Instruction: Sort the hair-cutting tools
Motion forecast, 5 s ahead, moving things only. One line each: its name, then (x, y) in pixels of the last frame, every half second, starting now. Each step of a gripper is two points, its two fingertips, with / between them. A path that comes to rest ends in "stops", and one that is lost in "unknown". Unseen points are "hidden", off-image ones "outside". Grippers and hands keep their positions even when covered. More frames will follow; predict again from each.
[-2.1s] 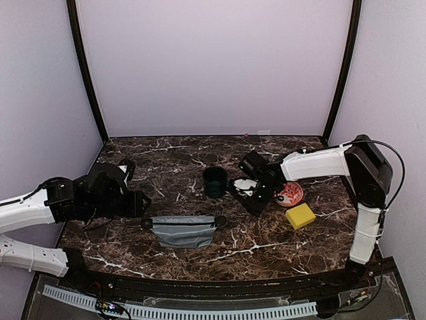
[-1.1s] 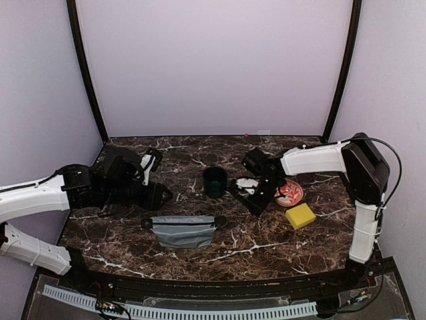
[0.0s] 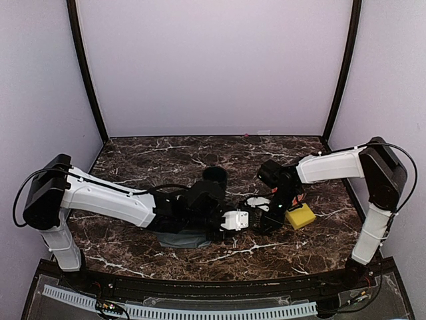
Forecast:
black comb: (247, 222) (248, 222) hidden hidden hidden hidden (245, 189) (185, 202) (192, 197) (214, 201) (223, 202)
grey zippered pouch: (184, 231) (184, 231) (184, 231) (184, 231) (184, 231) (184, 231) (184, 231) (184, 231) (184, 231) (189, 230) (194, 229)
robot's left gripper: (240, 219)/(240, 231) (254, 226)/(252, 235) (252, 228)/(249, 237) (250, 229)/(248, 235) (252, 230)/(252, 231) (271, 215)/(271, 216) (234, 192)/(234, 193) (184, 203)/(184, 204) (190, 202)/(190, 203) (215, 207)/(216, 208) (226, 206)/(226, 207)
robot's right gripper: (264, 235)/(265, 230) (264, 236)/(265, 231) (264, 241)/(266, 237) (265, 242)/(266, 238) (272, 241)/(275, 233) (288, 189)/(290, 181) (269, 190)/(271, 185) (235, 223)/(237, 221) (224, 222)/(225, 222) (231, 220)/(232, 220) (237, 218)/(237, 218)

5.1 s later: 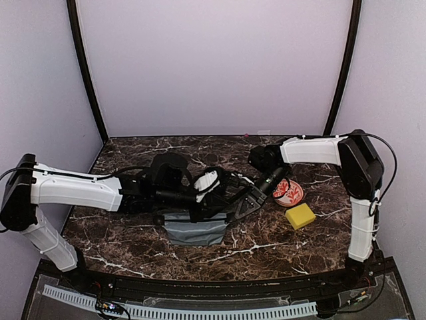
black comb: (225, 202) (227, 206) (215, 210) (204, 218) (202, 223) (202, 224) (202, 224) (204, 223) (209, 220) (212, 217) (212, 217)
grey zippered pouch: (195, 228) (196, 228) (197, 229) (199, 229) (200, 229) (200, 228) (200, 228) (202, 227) (207, 224) (211, 222) (211, 222)
robot's left gripper: (228, 204)/(228, 205) (229, 210)/(229, 211) (217, 214)/(218, 215) (200, 222)/(200, 223) (193, 227)/(194, 228) (195, 227)/(195, 228) (194, 226)/(194, 226) (194, 226)/(195, 229) (191, 209)/(194, 222) (169, 209)/(180, 219) (171, 220)/(179, 225)
robot's right gripper: (237, 218)/(237, 218) (238, 218)/(238, 218) (239, 218)/(239, 218) (240, 216)/(240, 216) (240, 216)/(240, 216) (240, 216)/(240, 216) (241, 216)/(241, 216) (241, 216)/(241, 216) (245, 211)/(245, 211) (250, 211)/(250, 210) (250, 211)/(250, 211)

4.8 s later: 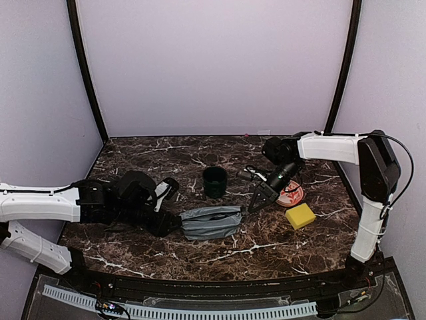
grey zippered pouch: (211, 222) (211, 222) (214, 217) (216, 215) stops
yellow sponge: (300, 216) (300, 216) (300, 216) (300, 216) (300, 216) (300, 216) (300, 216) (300, 217) (299, 218) (292, 216) (268, 189)
robot's left gripper: (170, 219)/(180, 225) (177, 222)/(178, 222) (185, 222)/(185, 222) (178, 191)/(187, 197) (172, 146)/(190, 158) (180, 145)/(197, 156) (178, 145)/(193, 157) (173, 139)/(189, 151) (174, 139)/(190, 152) (180, 147)/(194, 162) (225, 177)/(229, 201)
robot's right gripper: (250, 211)/(250, 211) (251, 211)/(251, 211) (258, 204)/(259, 203) (273, 187)/(276, 180) (296, 202)/(305, 182) (304, 219)/(304, 206) (310, 230)/(309, 220) (309, 220)/(308, 206) (306, 230)/(304, 216) (296, 221)/(296, 220) (270, 186)/(269, 185)

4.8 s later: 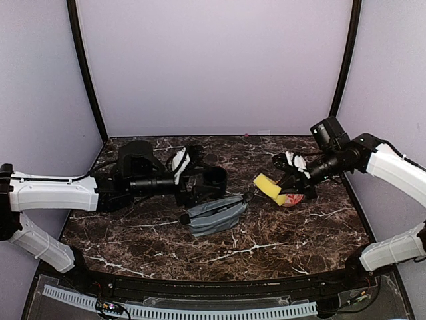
yellow sponge: (270, 189) (265, 187) (262, 189) (263, 190) (260, 192) (239, 184) (219, 187) (225, 197) (223, 204) hidden hidden
robot's left gripper: (210, 167)/(218, 189) (242, 182)/(247, 207) (251, 175)/(258, 199) (259, 181)/(263, 201) (262, 190)/(263, 196) (236, 178)/(237, 180) (214, 186)/(215, 187) (221, 196)/(222, 197) (219, 198)/(219, 199) (218, 202)/(219, 203) (222, 210)/(223, 211)
robot's right gripper: (274, 192)/(274, 191) (269, 190)/(269, 189) (267, 192)/(267, 191) (267, 194)/(266, 192) (268, 196)/(265, 190) (267, 172)/(268, 164) (251, 190)/(255, 187) (248, 198)/(248, 198) stops

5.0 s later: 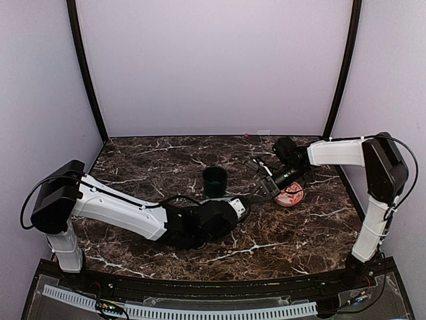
grey zippered pouch: (216, 216) (216, 216) (216, 216) (216, 216) (216, 216) (216, 216) (218, 211) (219, 205) (220, 207) stops
robot's left gripper: (222, 210)/(223, 211) (220, 210)/(221, 211) (225, 215)/(229, 220) (226, 214)/(234, 228) (216, 187)/(227, 202) (219, 197)/(229, 215) (224, 199)/(231, 210) (223, 196)/(233, 204) (213, 194)/(227, 208) (179, 195)/(196, 204) (185, 195)/(194, 198)
robot's right gripper: (248, 201)/(248, 201) (248, 202)/(248, 201) (248, 203)/(248, 203) (248, 201)/(248, 201) (248, 202)/(248, 202) (248, 202)/(248, 202) (248, 203)/(248, 202) (247, 201)/(247, 201) (249, 203)/(249, 203) (254, 201)/(254, 198) (242, 190)/(249, 168)

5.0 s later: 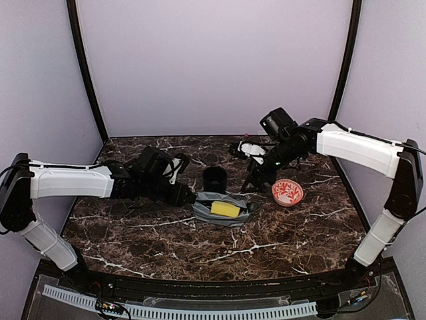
grey zippered pouch: (222, 209) (222, 209) (221, 209) (220, 209) (218, 210) (211, 213) (207, 215) (207, 214) (208, 213) (209, 211) (216, 214)
yellow sponge: (225, 209) (225, 209) (224, 208) (223, 208) (223, 208) (216, 212) (212, 213) (212, 213) (215, 213) (217, 212) (220, 212)
robot's left gripper: (184, 194)/(194, 198) (190, 201)/(195, 202) (194, 204)/(194, 204) (192, 205)/(193, 205) (189, 207)/(190, 207) (180, 209)/(181, 210) (177, 192)/(189, 200) (210, 197)/(218, 212) (217, 201)/(223, 214) (221, 205)/(227, 213) (208, 200)/(220, 215)
robot's right gripper: (243, 190)/(249, 170) (227, 214)/(231, 194) (220, 212)/(225, 200) (222, 206)/(225, 201) (222, 218)/(231, 199) (239, 204)/(247, 187) (243, 207)/(248, 200) (239, 210)/(241, 209) (237, 210)/(238, 210) (239, 210)/(239, 210) (247, 201)/(247, 201)

